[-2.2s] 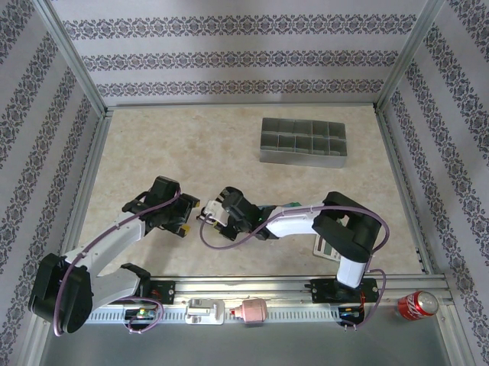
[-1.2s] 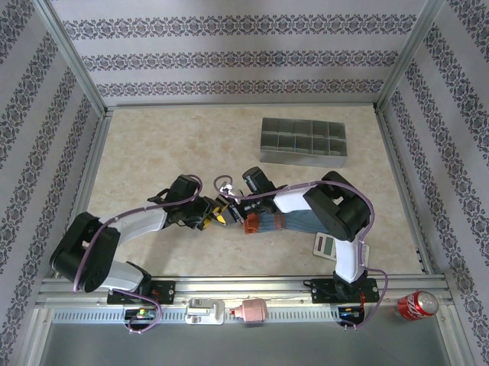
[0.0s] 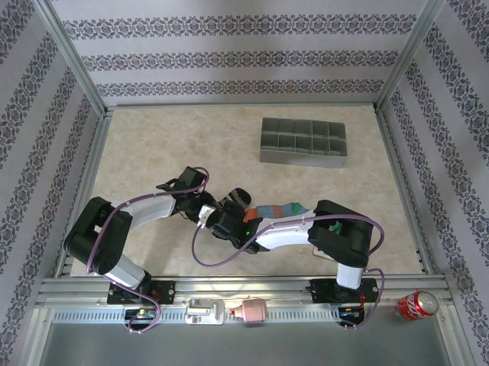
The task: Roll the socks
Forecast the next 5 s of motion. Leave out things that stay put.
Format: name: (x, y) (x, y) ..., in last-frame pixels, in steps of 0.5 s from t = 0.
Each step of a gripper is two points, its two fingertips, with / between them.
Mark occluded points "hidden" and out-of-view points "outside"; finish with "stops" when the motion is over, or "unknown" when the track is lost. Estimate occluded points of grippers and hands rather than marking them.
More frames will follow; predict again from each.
black striped socks: (228, 205) (224, 202) (222, 201) (221, 201) (223, 200) (223, 203) (220, 212) (219, 213) (217, 212) stops
robot's left gripper: (216, 215)/(218, 213) (206, 221)/(214, 209) (199, 221)/(208, 203) (200, 217)/(208, 199) (207, 213)/(215, 198) (215, 204)/(215, 204) (204, 225)/(206, 222) (205, 224)/(207, 221) (202, 225)/(208, 216) (192, 220)/(201, 202) (201, 218)/(209, 206)
robot's right gripper: (219, 221)/(226, 205) (217, 217)/(217, 217) (219, 216)/(219, 216) (219, 212)/(219, 212) (223, 208)/(223, 208) (224, 207)/(224, 207) (226, 236)/(233, 222) (210, 230)/(217, 214) (212, 223)/(212, 223) (215, 219)/(215, 219) (217, 218)/(217, 218)

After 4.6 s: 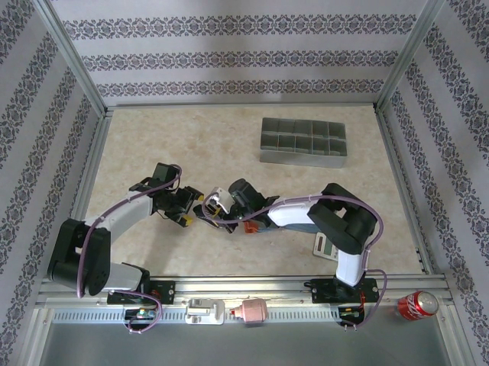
robot's left gripper: (193, 218)/(202, 201) (201, 221)/(209, 209) (207, 220)/(215, 209) (213, 218)/(215, 216) (207, 222)/(209, 220) (207, 221)/(209, 218) (198, 224)/(210, 206) (200, 212)/(209, 194) (201, 213)/(209, 200) (212, 212)/(216, 206) (205, 220)/(206, 219)
robot's right gripper: (216, 219)/(216, 219) (218, 217)/(218, 217) (220, 216)/(220, 216) (227, 222)/(235, 214) (218, 232)/(227, 214) (212, 225)/(217, 214) (210, 222)/(210, 222) (216, 215)/(216, 215) (221, 212)/(221, 212) (224, 211)/(224, 211) (225, 221)/(234, 207)

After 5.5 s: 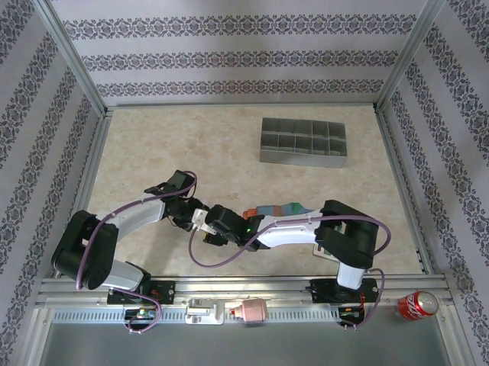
black striped socks: (208, 217) (204, 214) (205, 210) (213, 209) (224, 192) (236, 165) (237, 165) (238, 165) (238, 165) (240, 166) (266, 142)
robot's left gripper: (203, 222)/(205, 220) (198, 221)/(206, 211) (197, 217)/(206, 199) (205, 218)/(211, 206) (220, 200)/(221, 197) (233, 167)/(234, 163) (234, 167)/(235, 163) (234, 167)/(235, 162) (234, 167)/(235, 163) (234, 171)/(236, 160) (214, 168)/(222, 152)
robot's right gripper: (208, 231)/(214, 213) (211, 220)/(211, 220) (212, 215)/(212, 215) (213, 213)/(213, 213) (232, 191)/(240, 189) (236, 164)/(246, 182) (234, 160)/(241, 181) (241, 159)/(245, 173) (238, 160)/(243, 174) (244, 164)/(244, 165) (276, 131)/(277, 131)

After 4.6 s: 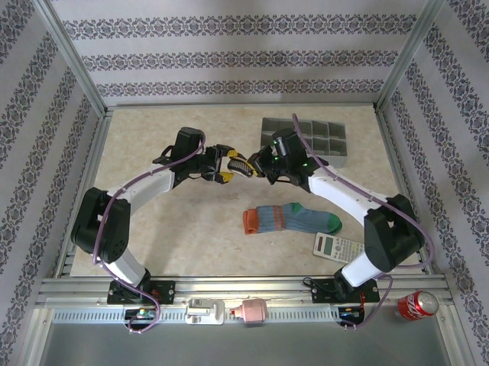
black striped socks: (241, 166) (268, 141) (272, 141) (269, 144) (268, 146) stops
blue socks with orange cuffs and green toes: (291, 219) (291, 219) (291, 219) (291, 219) (291, 219) (291, 219) (291, 219) (291, 219) (291, 219) (291, 219) (235, 211)
robot's left gripper: (233, 173)/(236, 156) (210, 176)/(218, 160) (201, 192)/(210, 179) (201, 197)/(210, 184) (201, 198)/(210, 185) (202, 198)/(211, 185) (203, 197)/(212, 183) (206, 196)/(214, 183) (236, 200)/(242, 195) (272, 218)/(277, 217) (218, 219)/(222, 216)
robot's right gripper: (249, 164)/(249, 164) (279, 126)/(280, 126) (275, 137)/(276, 137) (266, 138)/(267, 138) (269, 143)/(270, 143) (266, 147)/(273, 145) (268, 136)/(277, 134) (272, 148)/(274, 147) (282, 144)/(297, 144) (300, 208)/(312, 217) (239, 194)/(251, 199)

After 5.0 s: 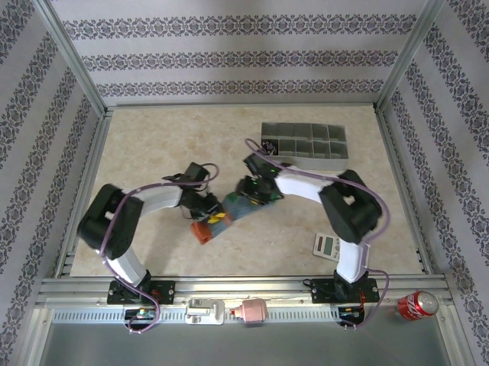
blue socks with orange cuffs and green toes: (235, 211) (215, 197) (223, 196) stops
robot's left gripper: (219, 219)/(223, 216) (211, 213)/(214, 206) (207, 193)/(209, 183) (196, 228)/(200, 221) (202, 228)/(206, 222) (200, 226)/(204, 219) (197, 228)/(202, 220) (198, 230)/(203, 223) (203, 229)/(207, 223) (204, 226)/(204, 226) (204, 229)/(204, 229)
robot's right gripper: (240, 194)/(252, 200) (203, 166)/(215, 168) (228, 180)/(248, 163) (227, 247)/(228, 224) (221, 235)/(221, 227) (220, 234)/(220, 234) (219, 227)/(219, 227) (219, 224)/(219, 224) (218, 225)/(218, 225) (222, 239)/(226, 222) (214, 238)/(213, 223)

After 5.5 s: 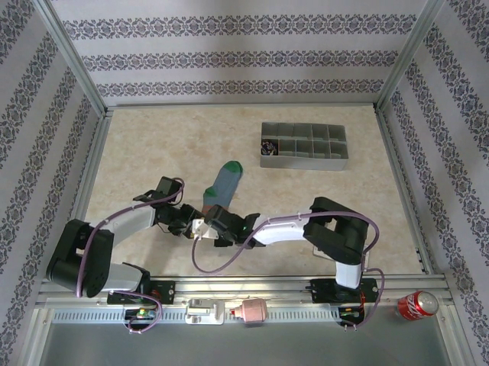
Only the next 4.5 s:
robot's left gripper: (199, 231)/(204, 223) (196, 226)/(202, 214) (204, 228)/(207, 221) (205, 225)/(210, 217) (209, 226)/(209, 226) (206, 234)/(206, 234) (206, 233)/(206, 233) (200, 232)/(206, 221) (207, 228)/(210, 221) (212, 228)/(216, 221)
robot's right gripper: (214, 227)/(214, 227) (216, 228)/(216, 228) (216, 226)/(216, 226) (216, 226)/(216, 226) (218, 228)/(221, 226) (219, 245)/(222, 226) (219, 235)/(219, 233) (223, 228)/(223, 228) stops

